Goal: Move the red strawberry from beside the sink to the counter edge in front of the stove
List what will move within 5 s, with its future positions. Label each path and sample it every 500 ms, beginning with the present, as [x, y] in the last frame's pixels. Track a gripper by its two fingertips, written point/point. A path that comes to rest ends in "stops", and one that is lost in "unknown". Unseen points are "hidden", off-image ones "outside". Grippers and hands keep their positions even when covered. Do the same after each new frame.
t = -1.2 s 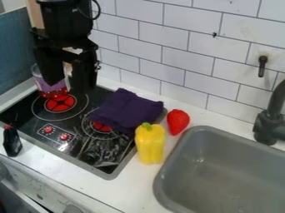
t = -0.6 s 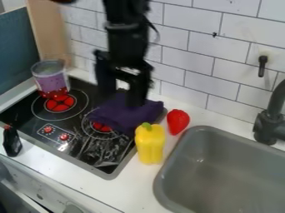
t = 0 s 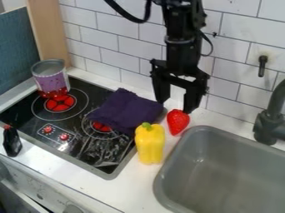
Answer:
red strawberry: [178, 121] [178, 122] [182, 123] [182, 122] [189, 103] [149, 80] [120, 93] [94, 114] [81, 129] [71, 142] [61, 155]
black robot gripper: [162, 103]/[188, 113] [163, 109]/[189, 120] [168, 124]/[194, 136] [169, 126]/[192, 136] [176, 108]/[201, 117] [138, 87]/[164, 96] [109, 100]/[135, 109] [83, 122]/[107, 130] [69, 135]/[94, 145] [59, 147]/[83, 157] [48, 159]/[73, 169]

